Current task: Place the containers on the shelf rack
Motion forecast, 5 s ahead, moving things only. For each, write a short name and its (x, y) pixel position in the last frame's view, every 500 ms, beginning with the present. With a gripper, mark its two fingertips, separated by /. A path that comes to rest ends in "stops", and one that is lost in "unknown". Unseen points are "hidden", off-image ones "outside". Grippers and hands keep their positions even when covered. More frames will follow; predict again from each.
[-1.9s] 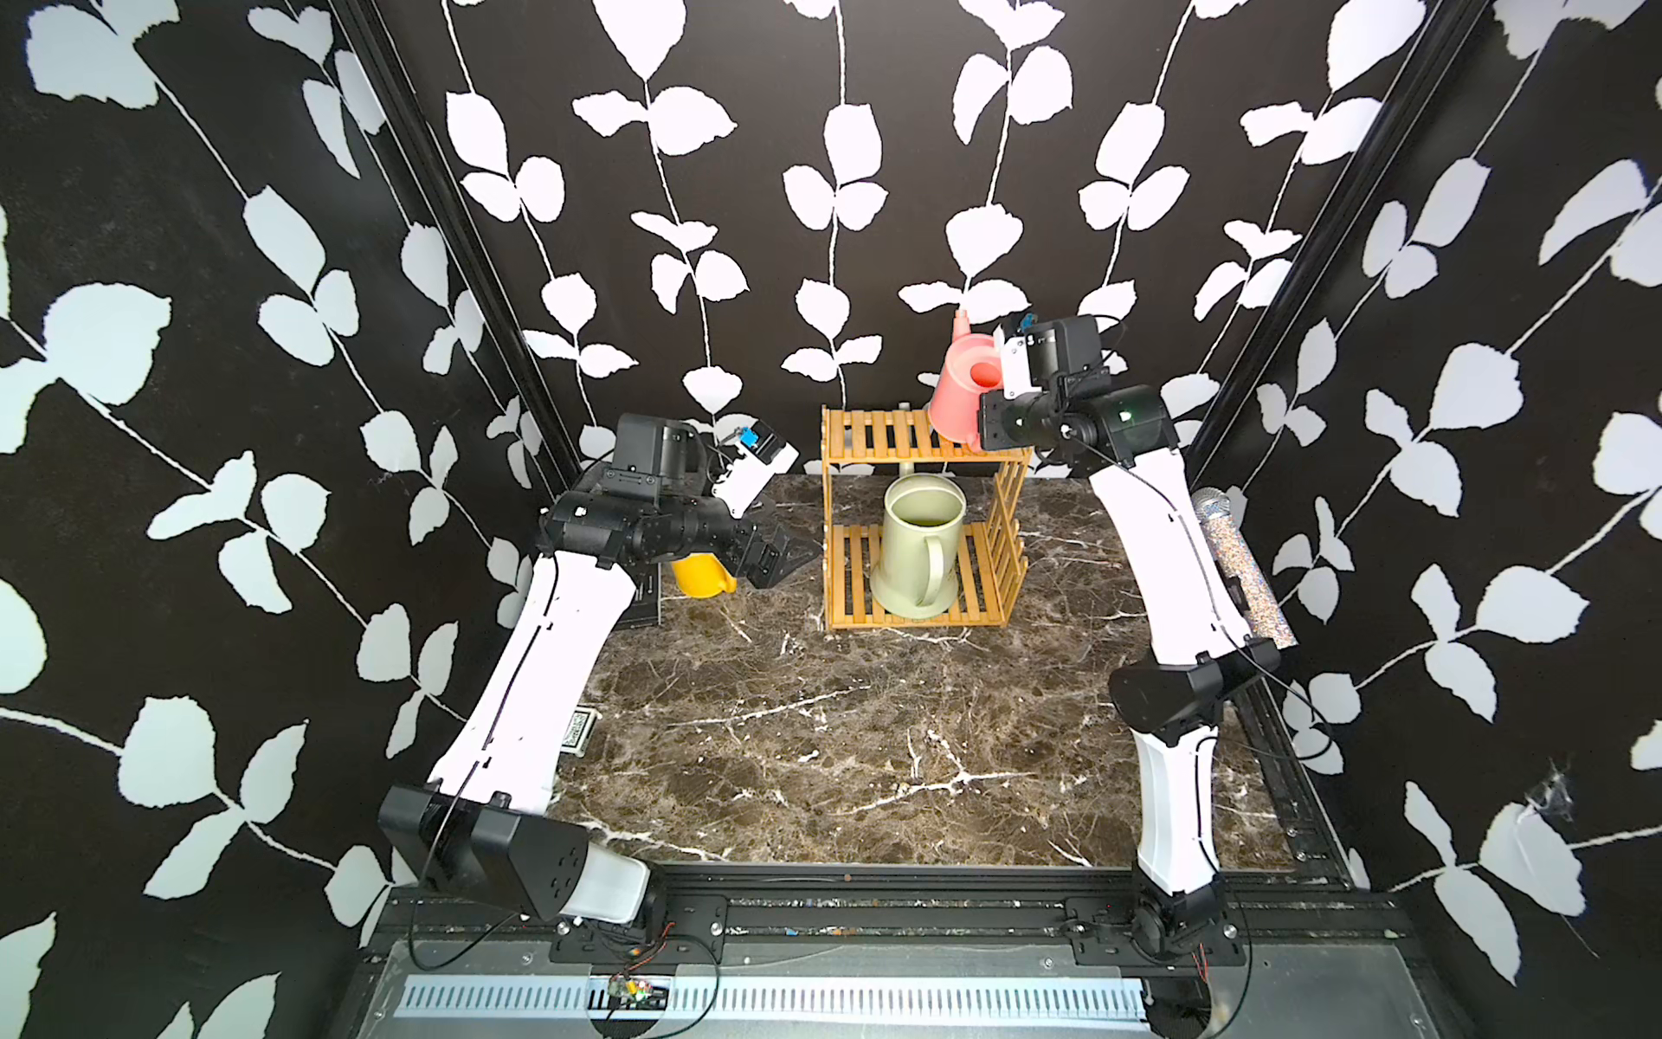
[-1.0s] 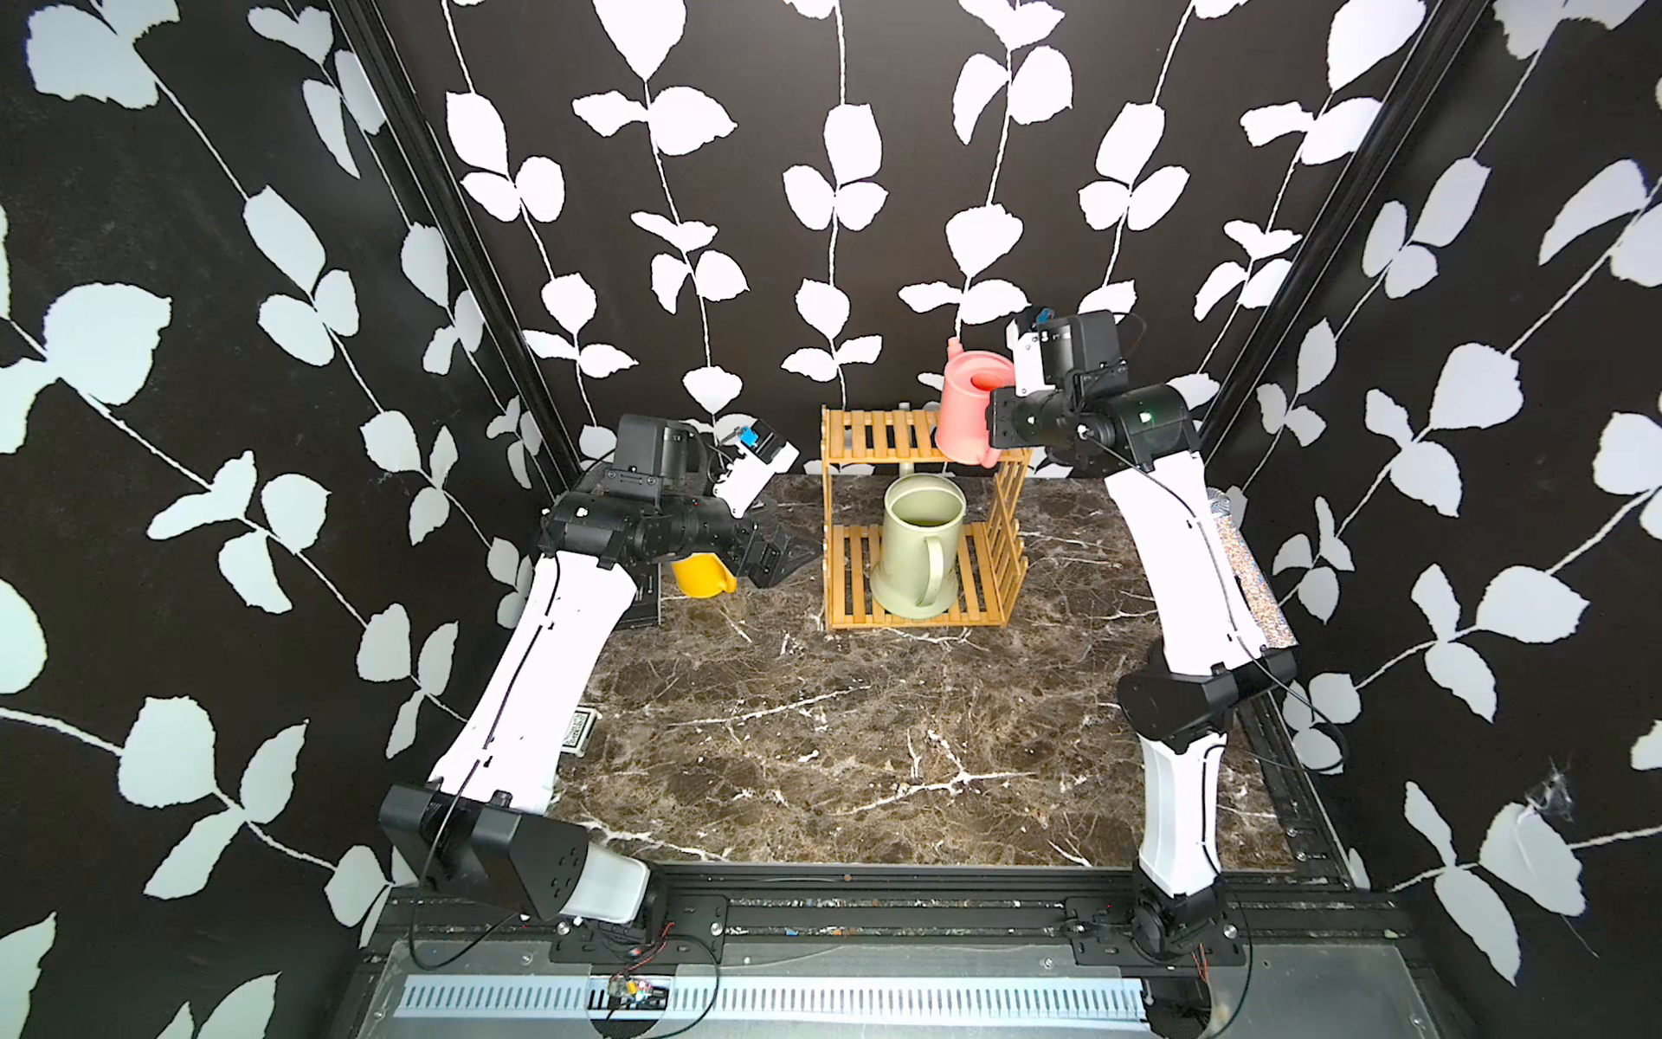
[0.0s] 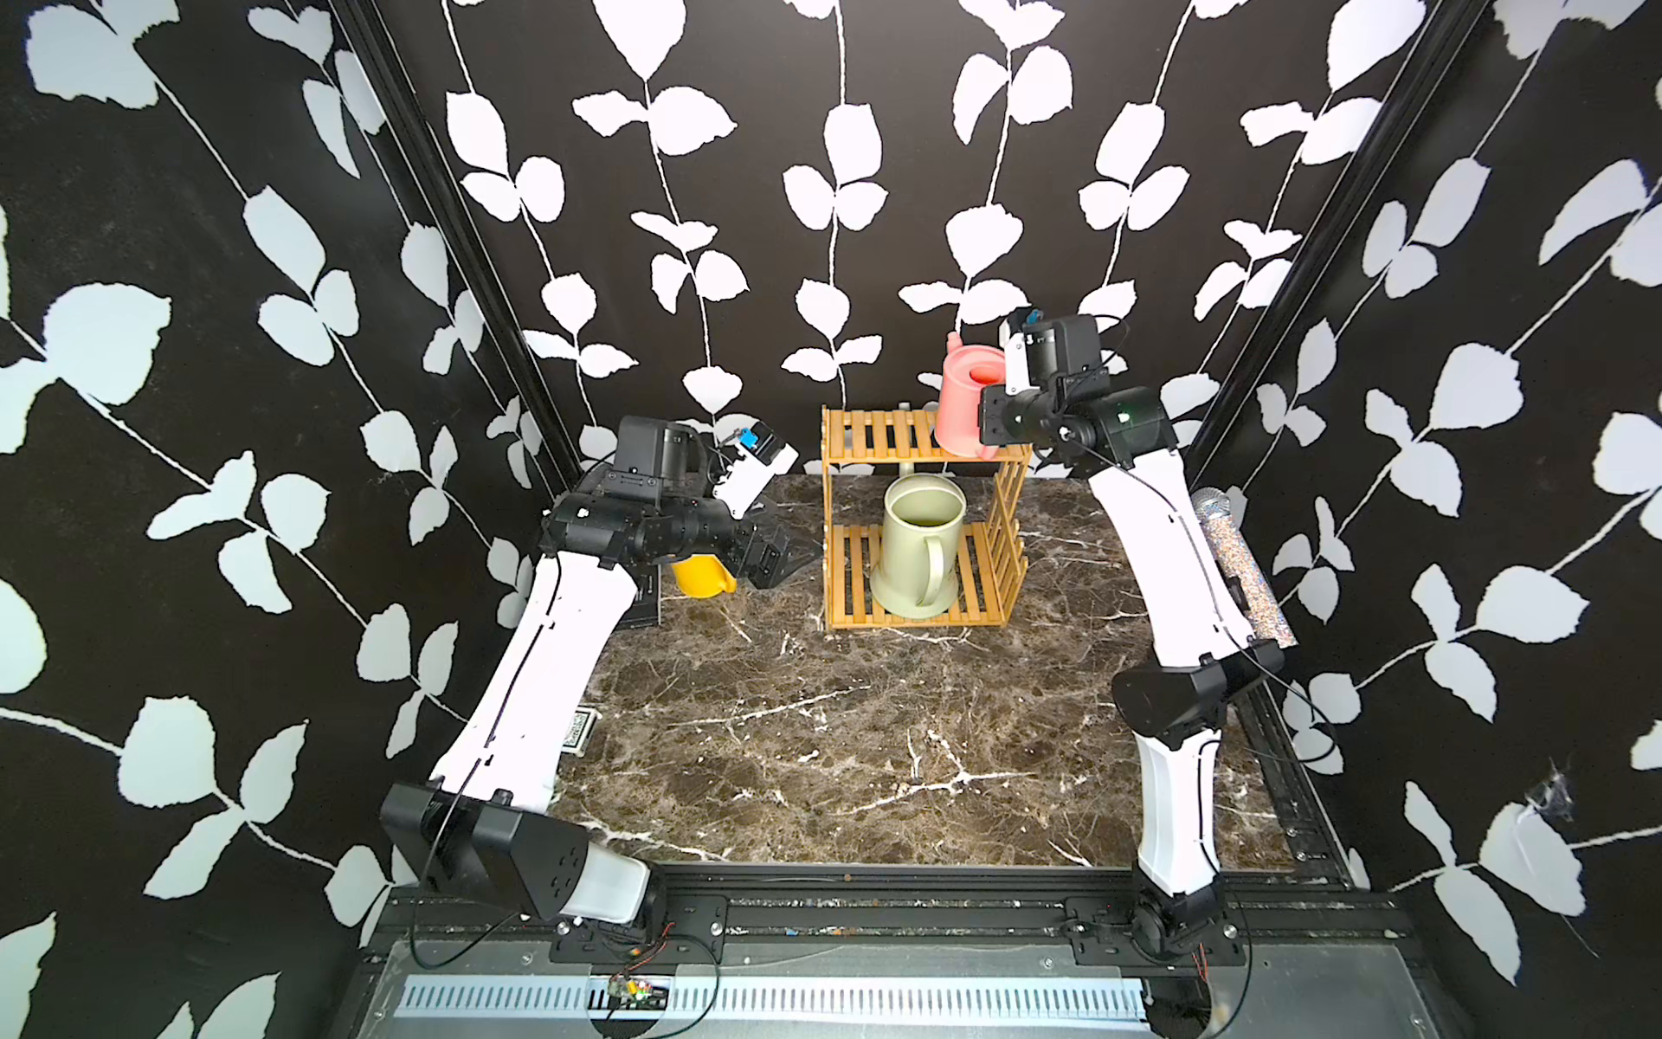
robot's left gripper: (775, 510)/(818, 550) (775, 509)/(818, 550) (773, 511)/(816, 551) (773, 511)/(816, 552) (773, 511)/(816, 551) (768, 514)/(813, 553) (710, 531)/(770, 555) (686, 566)/(750, 574) (652, 581)/(720, 573) (674, 592)/(738, 582) (694, 581)/(747, 569)
robot's right gripper: (979, 409)/(1001, 407) (982, 420)/(1007, 419) (966, 421)/(991, 420) (971, 423)/(999, 421) (976, 425)/(997, 424) (973, 426)/(1003, 424) (1018, 445)/(1073, 442) (1047, 523)/(1121, 520) (1053, 603)/(1127, 594) (1057, 652)/(1128, 638) (1083, 647)/(1160, 637)

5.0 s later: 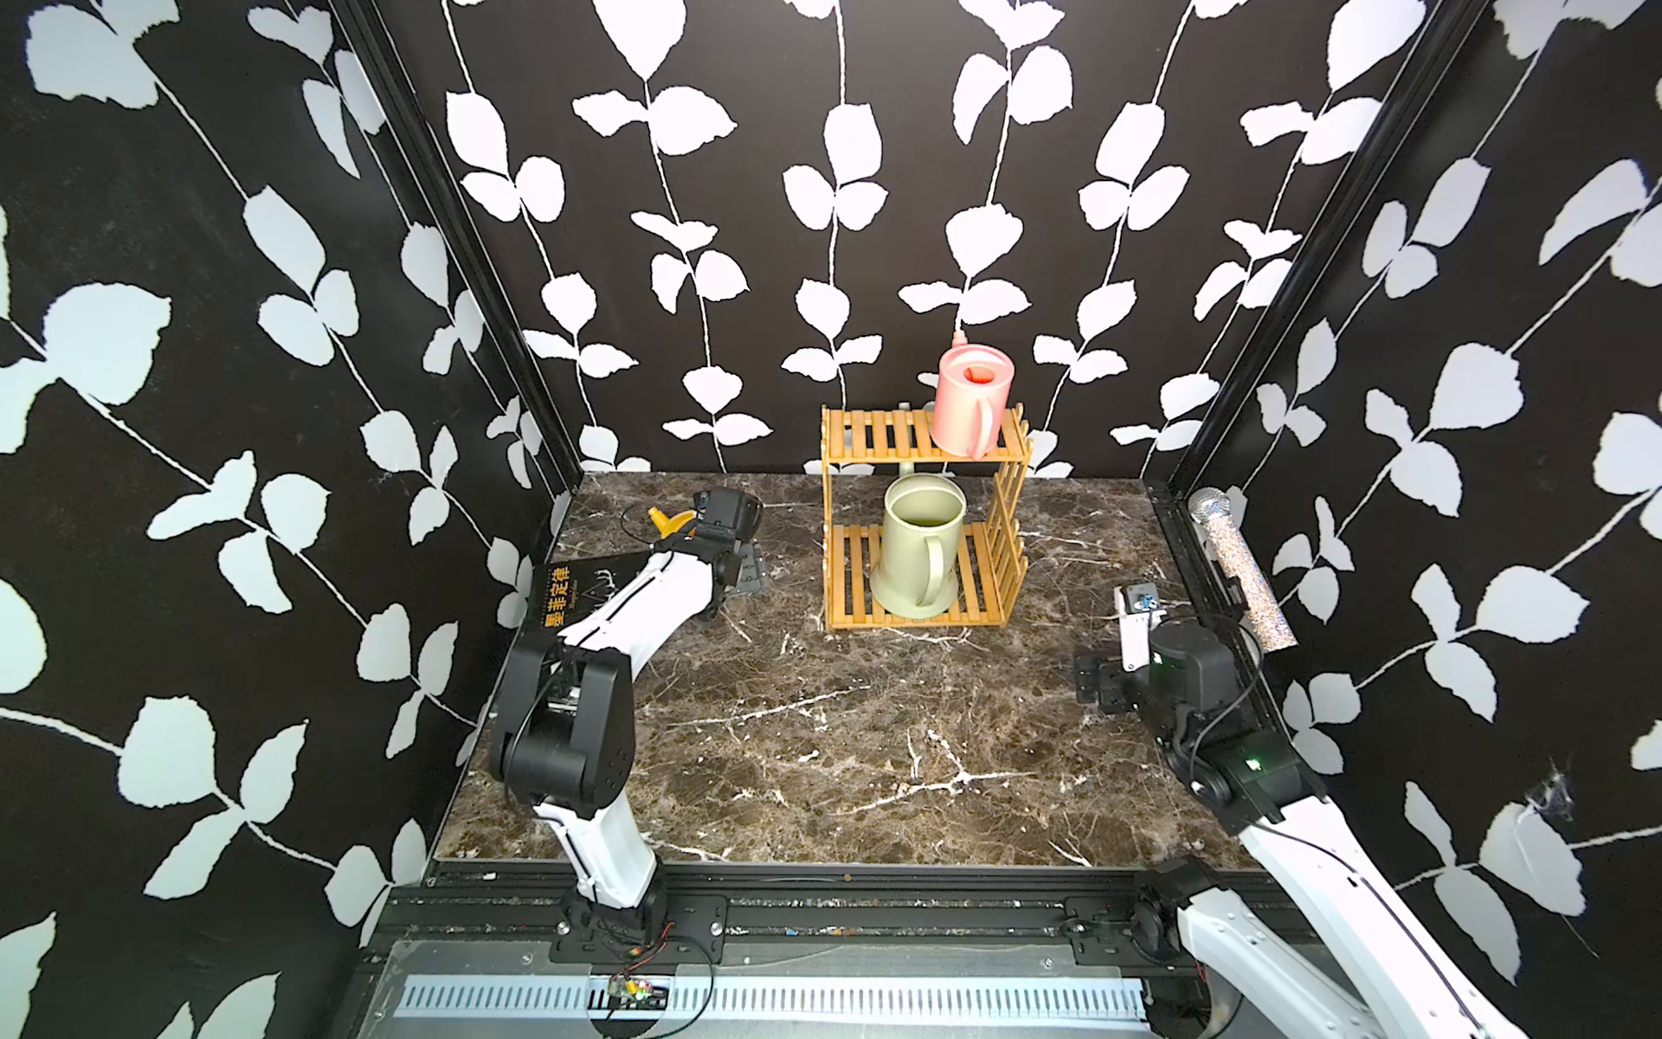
yellow watering can: (696, 556) (696, 556) (696, 556) (688, 551) (680, 548) (680, 548) (686, 557) (708, 558) (748, 571) (766, 582) (780, 579)
robot's left gripper: (693, 581)/(747, 570) (703, 566)/(747, 557) (702, 564)/(738, 558) (675, 581)/(707, 577) (679, 571)/(703, 569) (683, 569)/(700, 568) (686, 566)/(694, 565) (689, 512)/(697, 511) (703, 446)/(705, 446) (692, 511)/(731, 511) (679, 567)/(722, 552)

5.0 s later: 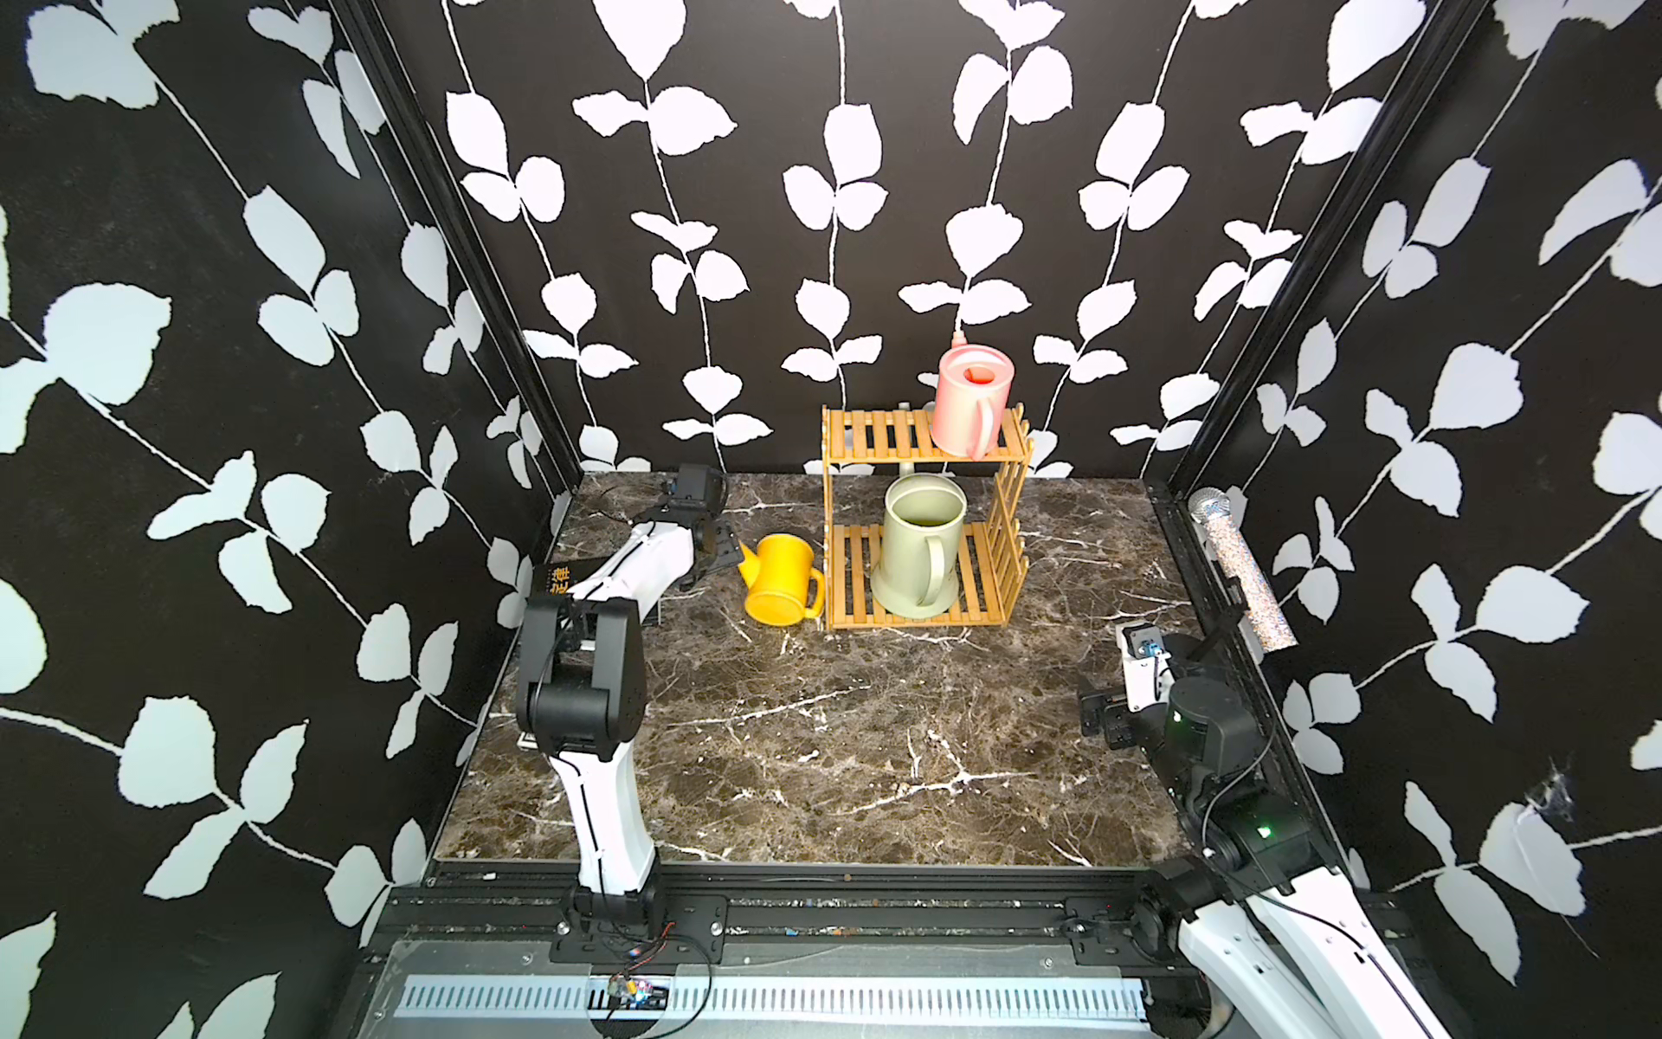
yellow watering can: (782, 579) (782, 564) (782, 564) (782, 562) (768, 563) (722, 512) (797, 470) (849, 486) (857, 503) (858, 509) (874, 485)
robot's left gripper: (680, 568)/(726, 552) (697, 571)/(740, 550) (723, 517)/(766, 503) (745, 526)/(772, 517) (746, 512)/(759, 508) (694, 477)/(708, 474) (757, 418)/(764, 416) (814, 414)/(818, 415) (834, 425)/(836, 428) (848, 429)/(850, 432) (816, 412)/(830, 423)
robot's right gripper: (1079, 673)/(1155, 657) (1078, 674)/(1153, 657) (1077, 675)/(1153, 657) (1077, 675)/(1152, 658) (1077, 675)/(1152, 658) (1051, 640)/(1120, 629) (948, 601)/(999, 595) (879, 588)/(916, 573) (924, 559)/(949, 546) (903, 544)/(912, 539) (912, 534)/(918, 532)

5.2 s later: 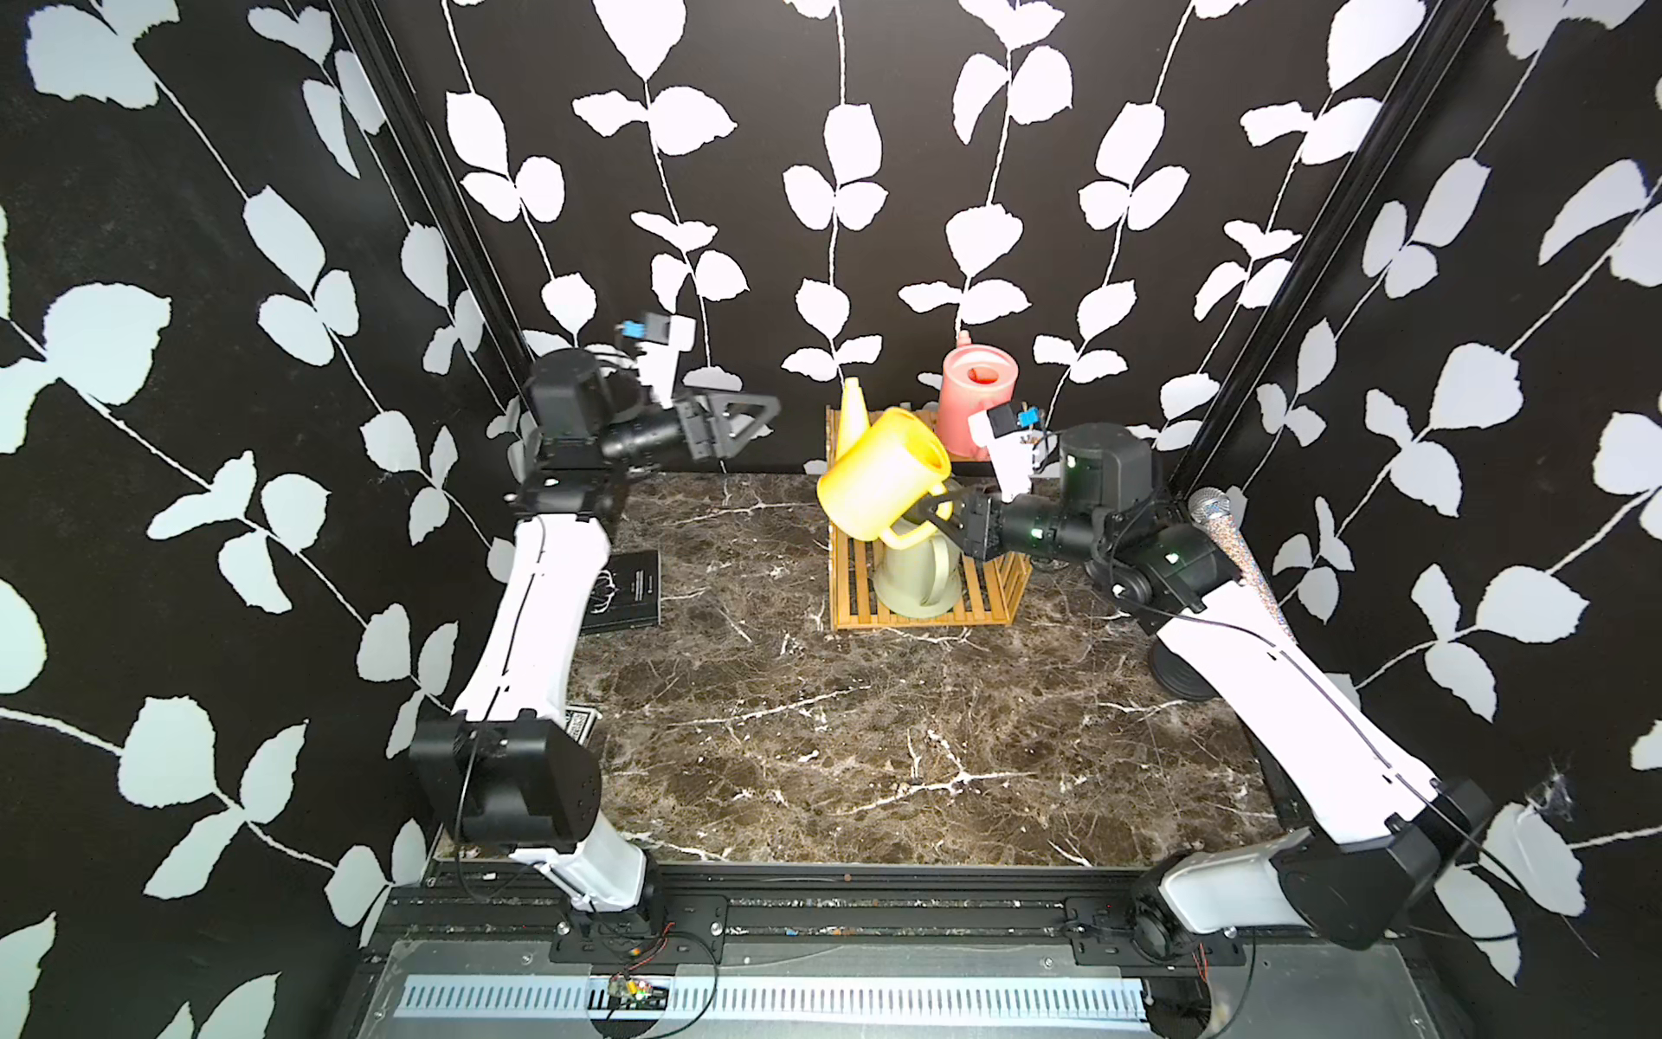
yellow watering can: (883, 473) (886, 416) (893, 405) (886, 398) stops
robot's left gripper: (751, 399)/(779, 405) (676, 492)/(735, 504) (672, 552)/(731, 565) (676, 558)/(734, 570) (677, 558)/(735, 569) (677, 558)/(735, 569) (677, 558)/(735, 570) (677, 558)/(735, 570) (672, 561)/(731, 573) (668, 577)/(727, 592) (674, 601)/(731, 612)
robot's right gripper: (919, 508)/(926, 505) (907, 443)/(919, 441) (911, 430)/(924, 428) (896, 427)/(908, 425) (889, 417)/(907, 415) (874, 415)/(899, 413) (870, 418)/(895, 416) (863, 423)/(897, 420) (902, 415)/(959, 411) (969, 468)/(1053, 448) (1056, 579)/(1133, 565)

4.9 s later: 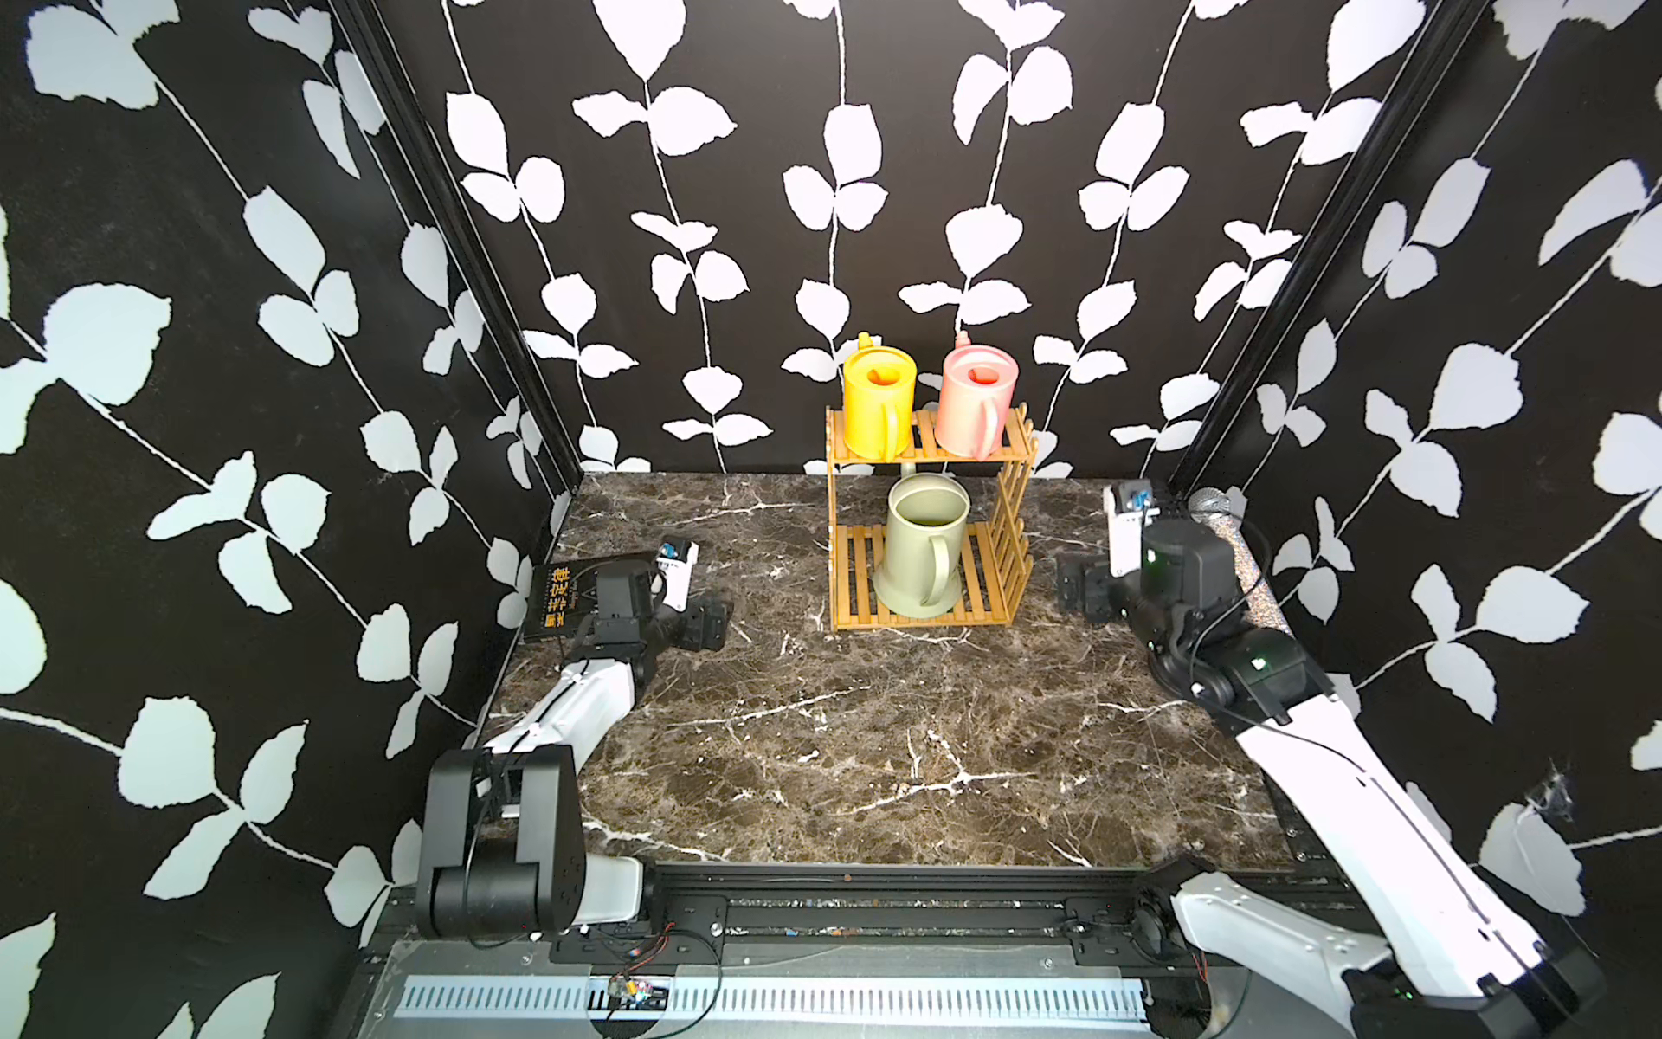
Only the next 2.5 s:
robot's right gripper: (1057, 558)/(1137, 545) (1066, 634)/(1136, 627) (1077, 635)/(1144, 635) (1070, 629)/(1134, 629) stops

